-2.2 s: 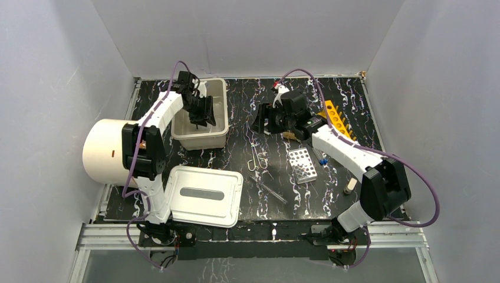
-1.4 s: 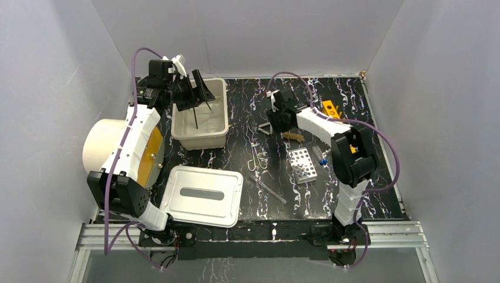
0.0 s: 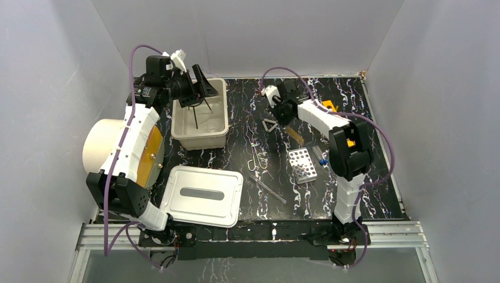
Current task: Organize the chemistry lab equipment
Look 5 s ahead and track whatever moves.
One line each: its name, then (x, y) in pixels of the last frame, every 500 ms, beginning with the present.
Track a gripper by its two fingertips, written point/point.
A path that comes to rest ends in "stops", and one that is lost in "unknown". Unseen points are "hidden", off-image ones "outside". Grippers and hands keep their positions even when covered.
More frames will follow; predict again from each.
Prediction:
brown test tube brush: (294, 134) (268, 116) (244, 108) (225, 116) (218, 121) stops
robot's left gripper: (202, 99)/(217, 92) (196, 103)/(212, 95) (181, 103)/(198, 94) (162, 107)/(183, 97) (164, 107)/(185, 97) (165, 108)/(188, 98) (175, 106)/(198, 97) (192, 105)/(213, 99) stops
robot's right gripper: (280, 123)/(280, 123) (269, 96)/(269, 96) (228, 78)/(228, 78) (212, 95)/(212, 95) (217, 107)/(218, 107) (213, 106)/(220, 104) (241, 94)/(256, 93) (269, 119)/(281, 117) (269, 122)/(278, 119) (271, 124)/(279, 119) (269, 123)/(274, 120)

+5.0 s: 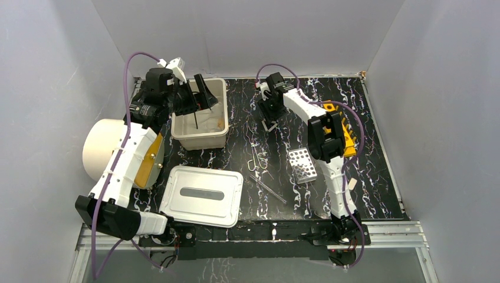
clay triangle: (270, 125) (270, 127) (270, 120) (266, 116) (263, 121) (260, 122) (241, 124) (201, 124) (201, 128) hidden hidden
robot's left gripper: (196, 106)/(217, 100) (197, 106)/(218, 100) (214, 108)/(231, 101) (252, 117)/(262, 113) (257, 118)/(264, 115) (260, 118)/(261, 118) (250, 120)/(252, 119) (197, 108)/(199, 107) (200, 123)/(202, 122) (206, 130)/(208, 129) (191, 132)/(199, 131)
robot's right gripper: (268, 123)/(274, 120) (273, 123)/(273, 123) (275, 114)/(276, 114) (269, 112)/(269, 112) (265, 115)/(265, 115) (264, 117)/(264, 117) (260, 117)/(267, 113) (261, 113)/(270, 108) (262, 121)/(271, 117) stops

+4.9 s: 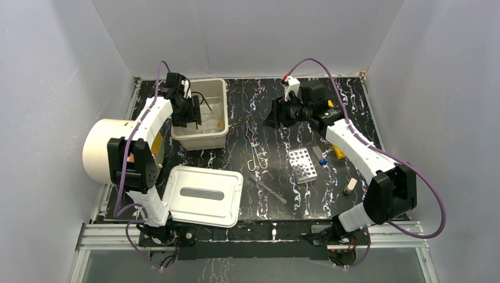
metal crucible tongs: (254, 149) (254, 149) (254, 149) (254, 149) (255, 149) (260, 146) (274, 131) (272, 133) (271, 135) stops
robot's left gripper: (186, 126)/(200, 124) (175, 107)/(197, 99) (184, 114)/(203, 104) (187, 114)/(206, 106) (188, 114)/(207, 106) (195, 115)/(213, 107) (205, 114)/(222, 108) (245, 125)/(260, 121) (267, 128)/(274, 124) (272, 130)/(274, 129) (271, 129)/(272, 128)
robot's right gripper: (263, 123)/(273, 119) (256, 132)/(270, 130) (245, 124)/(257, 123) (245, 125)/(252, 124) (249, 124)/(250, 124) (257, 122)/(257, 122) (274, 95)/(274, 95) (271, 101)/(271, 101) (272, 103)/(272, 103) (272, 101)/(272, 101) (267, 97)/(277, 102)

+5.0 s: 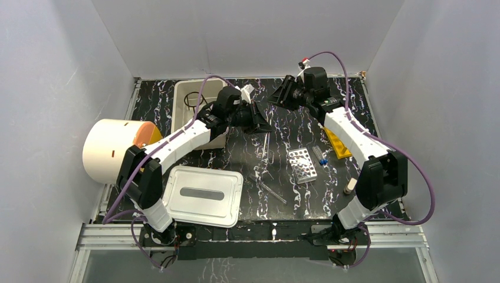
metal crucible tongs: (268, 135) (252, 117) (221, 88) (216, 100) (216, 107) (215, 116) (216, 120) (218, 120) stops
robot's left gripper: (272, 130)/(273, 129) (251, 112)/(252, 111) (220, 86)/(221, 86) (215, 108)/(216, 107) (217, 108)/(218, 108) (216, 115)/(217, 115) (219, 112)/(220, 112) (217, 114)/(220, 113) (215, 106)/(224, 103) (213, 95)/(227, 90) (215, 96)/(230, 92)
robot's right gripper: (268, 99)/(274, 102) (277, 86)/(290, 90) (284, 104)/(298, 109) (288, 105)/(302, 109) (290, 107)/(303, 113) (291, 111)/(305, 117) (291, 108)/(305, 114) (293, 110)/(307, 115) (298, 120)/(314, 123) (297, 136)/(313, 136) (279, 151)/(294, 148)

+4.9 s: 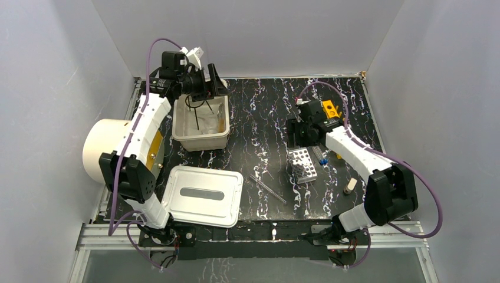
white bin lid: (202, 195) (202, 195) (202, 195) (202, 195) (204, 195) (206, 194) (222, 188) (242, 181) (264, 163) (273, 147) (279, 134)
robot's left gripper: (214, 97)/(229, 93) (204, 95)/(223, 90) (186, 91)/(207, 83) (188, 91)/(209, 83) (189, 90)/(210, 82) (186, 90)/(207, 83) (189, 89)/(210, 82) (193, 90)/(213, 82) (197, 93)/(216, 85) (203, 95)/(221, 87) (215, 108)/(231, 98)
robot's right gripper: (288, 145)/(303, 144) (258, 165)/(271, 158) (235, 175)/(244, 166) (232, 175)/(236, 170) (231, 172)/(231, 170) (235, 173)/(236, 172) (238, 171)/(239, 170) (261, 167)/(262, 166) (286, 162)/(287, 160) (300, 158)/(301, 157) (306, 144)/(308, 144)

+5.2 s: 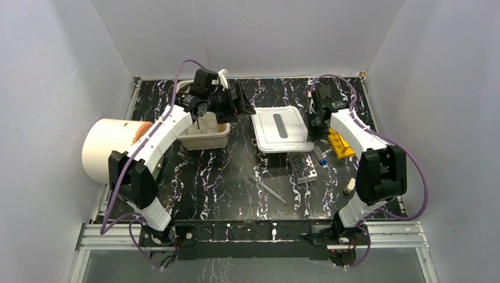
white bin lid: (281, 129) (279, 123) (278, 119) (275, 113) (256, 96) (225, 79) (212, 94) (207, 97) (204, 98) stops
robot's left gripper: (238, 119)/(255, 112) (243, 133)/(261, 124) (257, 135)/(267, 128) (266, 120)/(269, 119) (243, 95)/(245, 93) (204, 82)/(206, 79) (197, 101)/(200, 99) (190, 99)/(192, 96) (185, 101)/(187, 99) (180, 106)/(182, 103) (167, 115)/(175, 104)
robot's right gripper: (309, 140)/(311, 140) (306, 134)/(308, 134) (305, 132)/(306, 132) (300, 128)/(306, 130) (294, 100)/(307, 106) (279, 97)/(289, 104) (249, 107)/(260, 112) (235, 110)/(247, 114) (230, 109)/(242, 112) (224, 113)/(234, 115) (224, 117)/(233, 119)

